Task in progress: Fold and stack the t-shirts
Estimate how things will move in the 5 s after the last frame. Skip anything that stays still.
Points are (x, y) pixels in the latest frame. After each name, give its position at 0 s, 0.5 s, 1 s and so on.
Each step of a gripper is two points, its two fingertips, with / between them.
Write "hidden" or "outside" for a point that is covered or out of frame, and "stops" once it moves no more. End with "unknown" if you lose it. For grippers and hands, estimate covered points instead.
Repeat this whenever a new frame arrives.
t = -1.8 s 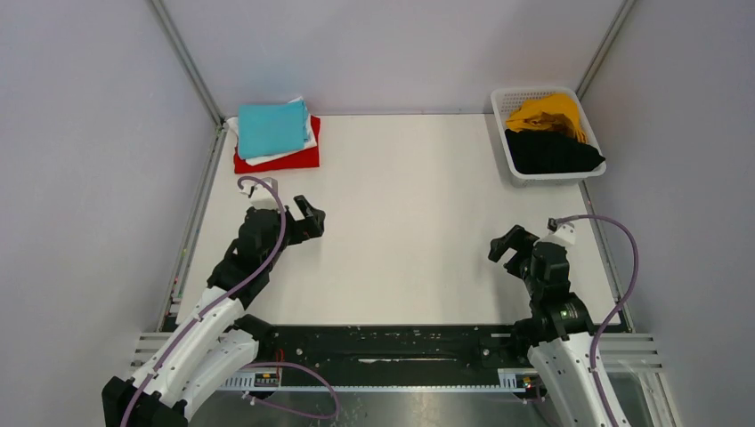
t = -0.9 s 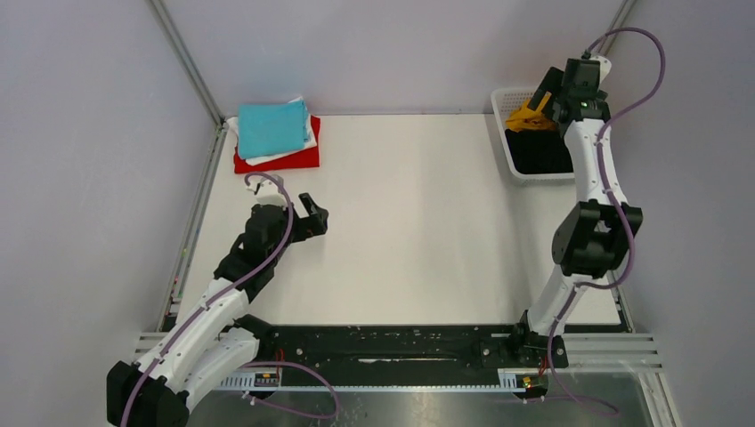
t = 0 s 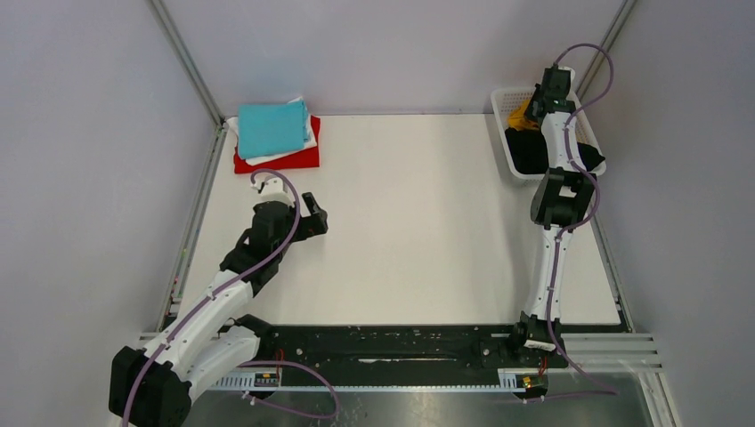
orange t-shirt: (545, 116) (522, 76) (442, 156) (398, 242) (402, 256) (402, 256) (402, 257) (400, 257) stops
robot's left gripper: (291, 219)/(324, 212) (289, 213)/(322, 207) (281, 223)/(312, 213) (288, 238)/(317, 225) (319, 275)/(347, 267) (290, 276)/(319, 260) (278, 277)/(307, 257) stops
robot's right gripper: (532, 114)/(532, 115) (536, 66)/(536, 66) (447, 79)/(447, 79) (432, 216)/(456, 216) (432, 246)/(462, 242) (347, 293)/(371, 274) (363, 304)/(381, 288) (365, 291)/(368, 289) (364, 282)/(369, 278) (356, 289)/(365, 281) (340, 290)/(352, 278)

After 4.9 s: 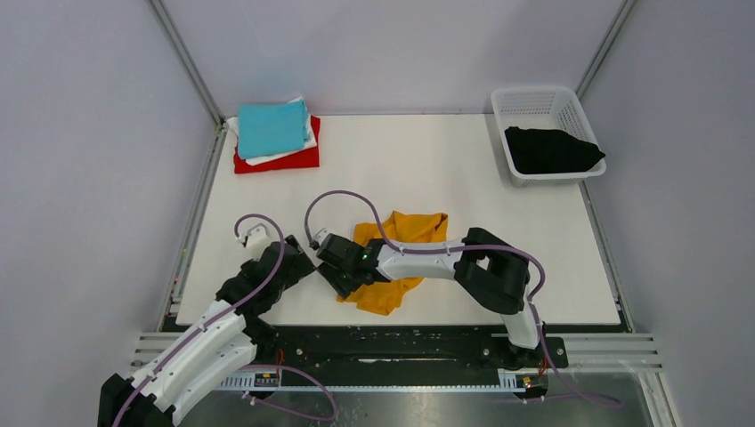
orange t-shirt: (395, 259) (395, 258) (400, 254) (411, 252) (412, 238) (403, 218) (411, 223) (420, 243) (394, 238) (393, 234) (405, 223)
robot's left gripper: (279, 277)/(309, 260) (273, 277)/(301, 256) (281, 271)/(308, 251) (331, 245)/(360, 233) (370, 227)/(371, 227) (300, 139)/(301, 139) (203, 148)/(204, 148) (285, 148)/(287, 148) (288, 180)/(318, 169) (316, 241)/(344, 229) (349, 232)/(375, 222)
robot's right gripper: (340, 291)/(353, 279) (347, 281)/(348, 281) (378, 239)/(378, 239) (496, 224)/(496, 224) (510, 221)/(510, 221) (577, 166)/(577, 166) (670, 189)/(670, 189) (554, 105)/(554, 105) (450, 135)/(481, 130) (410, 239)/(441, 233) (413, 253)/(443, 254)

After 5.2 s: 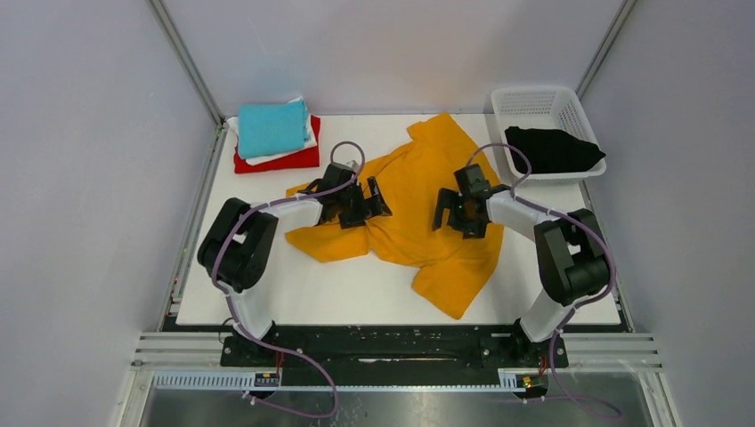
orange t-shirt: (415, 212) (418, 205) (416, 205) (418, 205) (413, 202) (403, 190) (419, 211) (390, 212) (409, 117) (406, 147) (411, 191)
robot's left gripper: (365, 223)/(391, 213) (340, 227)/(369, 219) (304, 260)/(325, 247) (315, 246)/(316, 245) (308, 253)/(309, 252) (292, 187)/(293, 186) (223, 144)/(224, 144) (271, 93)/(272, 92) (273, 27)/(274, 27) (317, 186)/(319, 185) (315, 247)/(318, 246)
robot's right gripper: (434, 228)/(463, 236) (452, 216)/(482, 223) (453, 251)/(481, 260) (453, 296)/(479, 298) (460, 294)/(461, 294) (502, 205)/(502, 205) (622, 151)/(622, 151) (551, 89)/(551, 89) (555, 7)/(555, 7) (495, 183)/(495, 183) (493, 264)/(494, 264)

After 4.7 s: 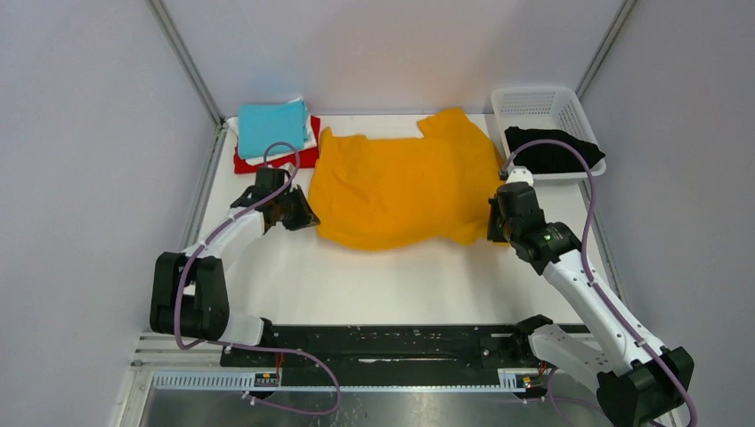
orange t-shirt: (407, 182) (414, 200) (418, 208) (418, 209) (413, 211) (412, 212) (412, 212) (413, 212) (414, 212) (411, 212) (408, 213)
robot's left gripper: (317, 222)/(319, 221) (304, 262)/(315, 257) (290, 270)/(319, 253) (314, 250)/(319, 248) (288, 250)/(309, 252) (280, 252)/(312, 236) (275, 272)/(291, 255) (296, 258)/(304, 251) (312, 245)/(320, 240) (288, 247)/(289, 247) (262, 270)/(292, 249)
robot's right gripper: (493, 225)/(493, 225) (496, 287)/(502, 289) (494, 266)/(529, 278) (465, 258)/(496, 266) (466, 264)/(498, 271) (465, 261)/(497, 267) (459, 260)/(490, 265) (461, 259)/(492, 266) stops

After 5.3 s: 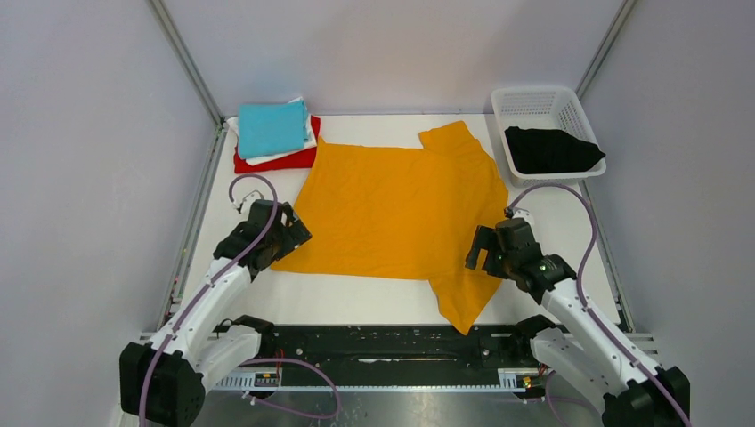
orange t-shirt: (408, 213) (408, 213) (408, 213) (408, 213) (410, 220) (412, 229) (413, 227) (414, 220) (414, 213) stops
robot's left gripper: (276, 253)/(305, 234) (261, 279)/(282, 256) (280, 261)/(285, 256) (282, 259)/(282, 258) (279, 259)/(280, 258) (276, 265)/(276, 264) (285, 247)/(285, 246) (295, 215)/(296, 214) (292, 210)/(307, 194) (305, 213)/(329, 193) (312, 230)/(336, 212)
robot's right gripper: (467, 258)/(499, 267) (459, 272)/(489, 280) (459, 273)/(489, 282) (446, 301)/(474, 295) (451, 317)/(456, 315) (474, 339)/(474, 339) (481, 297)/(481, 297) (488, 267)/(488, 267) (480, 231)/(490, 230) (451, 241)/(482, 246) (439, 247)/(467, 254)

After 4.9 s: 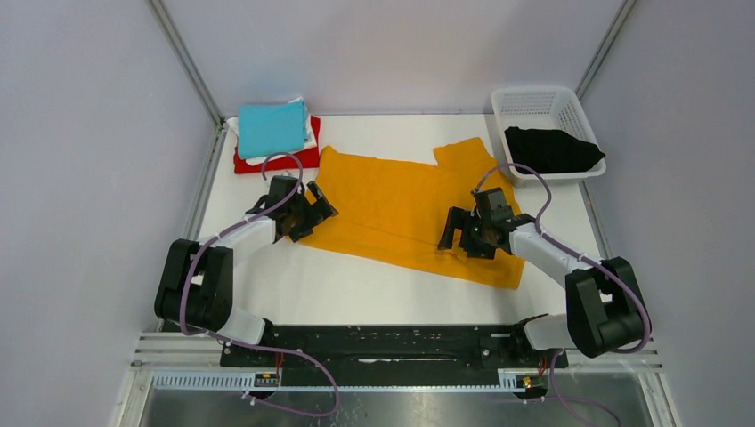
orange t-shirt: (414, 213) (414, 213) (413, 210) (413, 211) (413, 211) (410, 214) (398, 241) (395, 244) stops
robot's left gripper: (312, 230)/(337, 212) (310, 231)/(335, 214) (308, 235)/(333, 217) (302, 235)/(328, 218) (303, 224)/(330, 207) (321, 223)/(346, 207) (301, 268)/(326, 249) (280, 235)/(307, 215) (280, 194)/(304, 182) (285, 199)/(287, 199) (287, 195)/(288, 195)
robot's right gripper: (439, 246)/(468, 253) (444, 251)/(473, 259) (435, 237)/(463, 245) (429, 214)/(457, 221) (437, 213)/(467, 220) (438, 255)/(467, 261) (447, 282)/(476, 290) (451, 263)/(481, 271) (450, 255)/(480, 260) (451, 256)/(482, 260) (439, 190)/(470, 194)

